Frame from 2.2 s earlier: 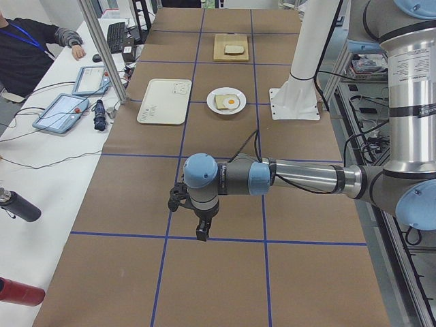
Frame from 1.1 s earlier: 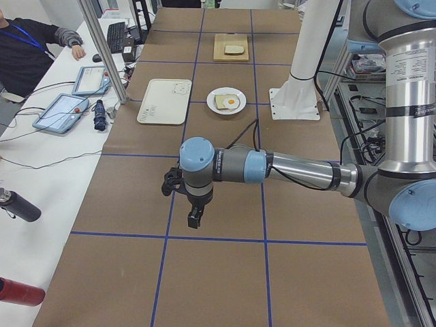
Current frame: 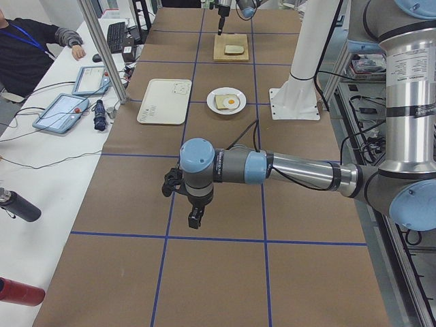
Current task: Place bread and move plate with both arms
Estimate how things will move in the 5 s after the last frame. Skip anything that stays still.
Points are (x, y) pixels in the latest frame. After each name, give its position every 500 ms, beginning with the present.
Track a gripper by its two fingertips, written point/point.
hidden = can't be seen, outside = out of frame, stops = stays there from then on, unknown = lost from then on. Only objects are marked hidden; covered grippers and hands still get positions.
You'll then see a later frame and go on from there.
plain bread slice: (234, 50) (234, 50) (234, 50) (234, 50) (234, 50) (235, 50) (235, 46) (232, 46) (227, 55) (221, 63) (224, 80)
robot's right gripper: (221, 38)/(222, 36) (226, 44)/(226, 42) (229, 46)/(229, 44) (230, 47)/(230, 46) (231, 49)/(230, 48) (231, 48)/(231, 48) (231, 44)/(231, 44) (229, 37)/(229, 37) (218, 38)/(218, 38) (216, 52)/(216, 53) (223, 74)/(223, 74)

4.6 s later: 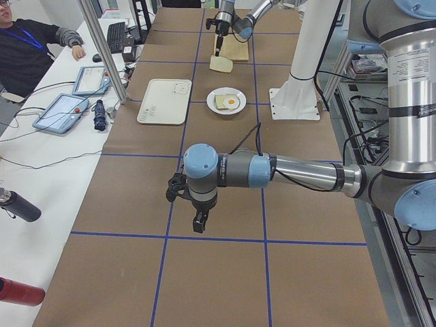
plain bread slice: (221, 64) (225, 82) (225, 94) (226, 96) stops
robot's left gripper: (202, 228)/(210, 205) (202, 229)/(210, 205) (202, 229)/(210, 206) (203, 231)/(211, 207) (203, 231)/(211, 207) (202, 229)/(210, 206) (173, 204)/(186, 184) (162, 190)/(178, 172) (169, 166)/(183, 147) (189, 144)/(196, 124) (208, 133)/(213, 114)
robot's right gripper: (217, 55)/(217, 55) (223, 76)/(223, 76) (221, 87)/(221, 87) (225, 90)/(225, 90) (220, 87)/(220, 88) (207, 71)/(207, 72) (192, 47)/(195, 46) (197, 34)/(197, 28) (214, 17)/(213, 12) (227, 10)/(225, 4) (228, 9)/(226, 3)

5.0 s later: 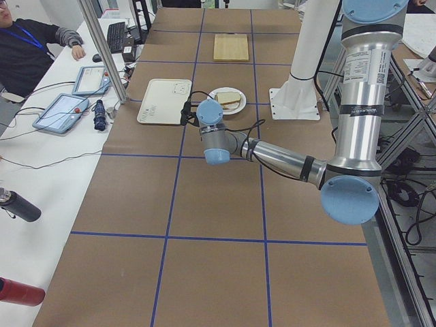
robot's left gripper: (207, 133)/(212, 114) (221, 125)/(224, 108) (230, 117)/(229, 101) (229, 110)/(226, 96) (227, 113)/(225, 102) (227, 116)/(225, 106) (228, 115)/(226, 107) (229, 116)/(227, 107) (231, 113)/(230, 106) (231, 113)/(230, 107) (231, 109)/(230, 107)

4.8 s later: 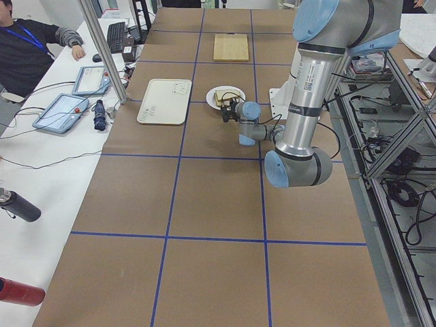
plain bread slice: (227, 95) (221, 90) (214, 84) (208, 78) (188, 82) (168, 86) (158, 90) (158, 92) stops
white round plate: (225, 98) (219, 92) (213, 87) (207, 81) (189, 85) (170, 90) (160, 94) (161, 98) stops
bread slice with fried egg: (226, 99) (220, 94) (214, 89) (208, 83) (189, 87) (170, 91) (160, 95) (160, 98) stops
robot's left gripper: (231, 111)/(230, 107) (231, 108)/(230, 108) (231, 102)/(231, 101) (219, 93)/(219, 93) (199, 93)/(199, 92) (180, 97)/(180, 96) (175, 96)/(174, 96) (178, 98)/(174, 94) (189, 100)/(180, 88) (198, 93)/(192, 78) (205, 111)/(207, 97)

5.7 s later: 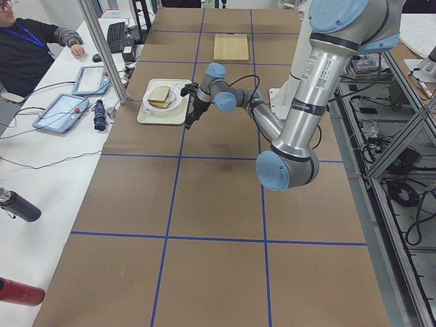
robot's left gripper: (186, 130)/(195, 121) (178, 157)/(187, 145) (177, 189)/(186, 175) (188, 222)/(196, 202) (203, 241)/(210, 218) (212, 249)/(218, 225) (213, 249)/(219, 225) (215, 257)/(220, 232) stops

